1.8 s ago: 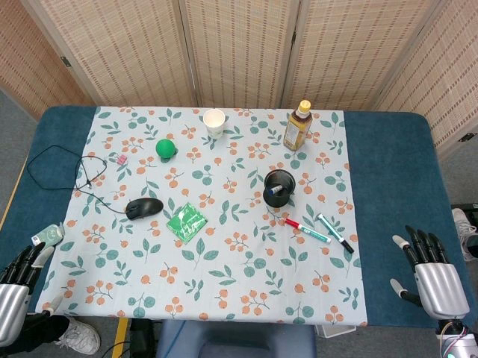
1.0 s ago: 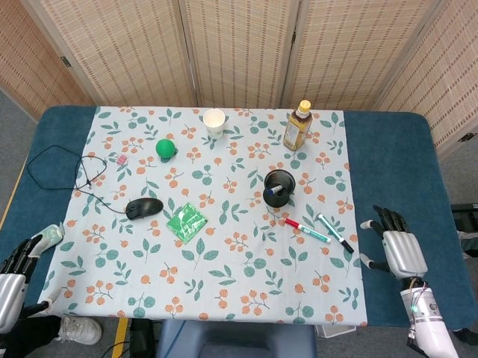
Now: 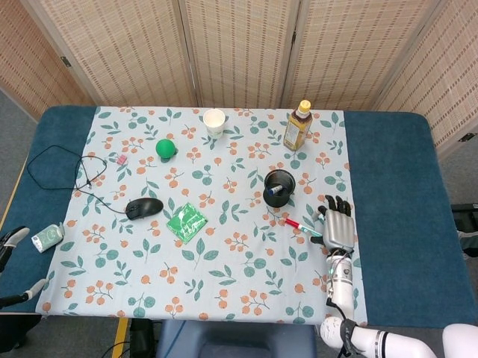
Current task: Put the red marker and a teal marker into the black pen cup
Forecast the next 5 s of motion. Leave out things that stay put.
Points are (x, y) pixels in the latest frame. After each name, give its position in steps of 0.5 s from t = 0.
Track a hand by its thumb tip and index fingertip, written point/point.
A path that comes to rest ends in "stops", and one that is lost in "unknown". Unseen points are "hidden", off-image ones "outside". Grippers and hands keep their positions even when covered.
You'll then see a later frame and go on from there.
red-capped marker: (308, 230) (308, 230) (308, 230) (308, 232) (307, 232) (305, 227) (296, 208) (279, 183) (274, 176) (278, 182) (279, 184)
left hand: (46, 280)/(28, 230) (42, 280)/(25, 229) (38, 280)/(19, 229) (37, 280)/(16, 229) (37, 280)/(17, 229) (39, 279)/(20, 228) (38, 276)/(20, 226) (31, 272)/(9, 223) (26, 269)/(1, 222) stops
right hand: (306, 233)/(314, 219) (295, 231)/(302, 216) (292, 232)/(298, 218) (292, 231)/(296, 219) (292, 230)/(296, 219) (291, 225)/(296, 215) (281, 206)/(288, 195) (265, 179)/(272, 170) (260, 173)/(266, 163) (265, 180)/(277, 154) (289, 201)/(302, 156)

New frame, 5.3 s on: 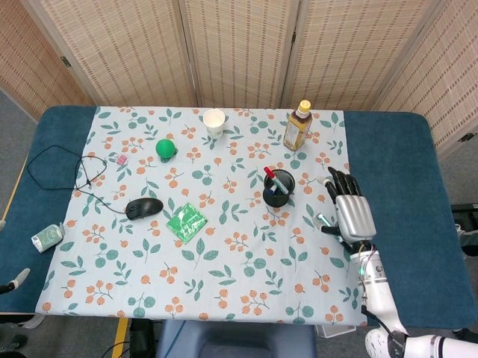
teal marker with black cap: (335, 233) (335, 233) (335, 233) (335, 233) (337, 232) (338, 229) (340, 225) (339, 224) (339, 224) (339, 223) (339, 219)
left hand: (29, 269)/(4, 222) (36, 274)/(14, 225) (36, 274)/(16, 225) (35, 274)/(14, 225) (34, 274)/(12, 225) (34, 273)/(12, 225) (34, 272)/(12, 223) (31, 273)/(8, 224) (29, 273)/(6, 225) (31, 273)/(8, 224) (32, 273)/(10, 224)
right hand: (316, 222)/(319, 179) (335, 247)/(342, 210) (343, 253)/(351, 217) (344, 254)/(353, 220) (347, 250)/(356, 216) (345, 241)/(351, 210) (339, 231)/(340, 205) (330, 227)/(330, 211) (325, 226)/(326, 214) (323, 224)/(324, 213) (322, 219)/(323, 210)

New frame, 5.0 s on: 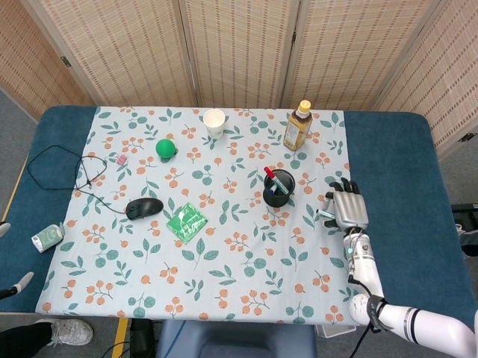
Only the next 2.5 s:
teal marker with black cap: (339, 219) (318, 195) (286, 181) (279, 182) stops
left hand: (32, 273)/(10, 224) (35, 272)/(13, 224) (27, 271)/(4, 223) (27, 270)/(3, 222) (33, 270)/(11, 222) (40, 271)/(20, 223)
right hand: (322, 219)/(323, 210) (301, 192)/(305, 183) (270, 177)/(275, 166) (269, 180)/(280, 156) (305, 202)/(321, 157) (367, 239)/(379, 191)

